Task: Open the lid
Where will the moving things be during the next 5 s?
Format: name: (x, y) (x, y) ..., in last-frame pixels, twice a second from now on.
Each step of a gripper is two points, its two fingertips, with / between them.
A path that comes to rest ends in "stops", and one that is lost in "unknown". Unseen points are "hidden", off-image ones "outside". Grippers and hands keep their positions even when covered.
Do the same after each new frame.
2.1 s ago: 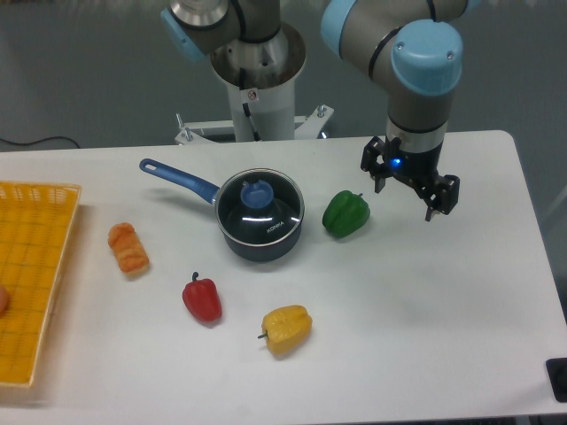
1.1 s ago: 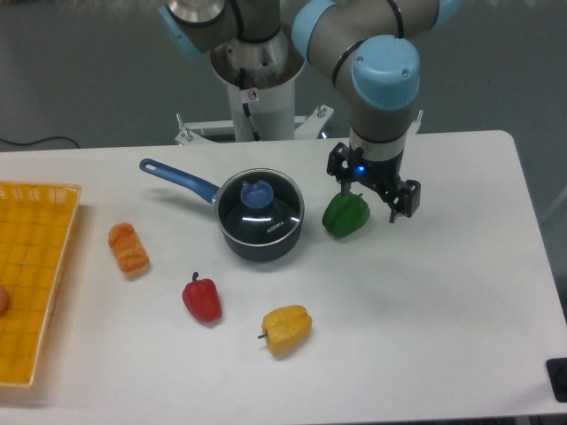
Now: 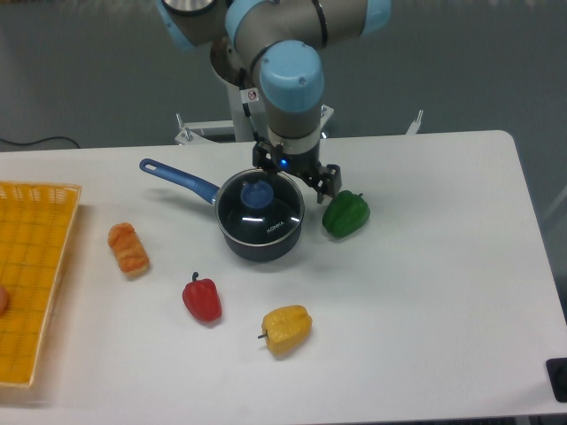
gripper: (319, 198)/(275, 181) (297, 190)/(252, 177) (289, 197)/(244, 186) (287, 198)/(242, 187) (282, 199)/(238, 189) (281, 199)/(237, 189) (280, 200)/(236, 190) (281, 200)/(238, 190) (280, 200)/(241, 191) (278, 202)/(241, 194) (274, 203)/(241, 195)

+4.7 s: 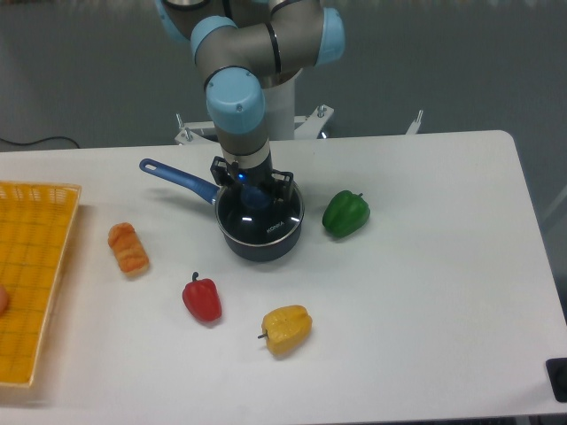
glass pot lid with blue knob: (260, 206) (260, 207) (260, 208) (262, 211) (273, 215) (292, 216) (312, 214) (332, 211) (351, 210) (364, 212) (372, 215)
gripper: (276, 202)/(239, 194) (275, 203)/(241, 195) (273, 204)/(244, 197) (274, 205)/(247, 199) (286, 208)/(258, 200) (306, 210)/(278, 199) (325, 208)/(298, 196) (345, 206)/(319, 193) (367, 206)/(340, 192) (381, 205)/(354, 191) (386, 212)/(360, 198)

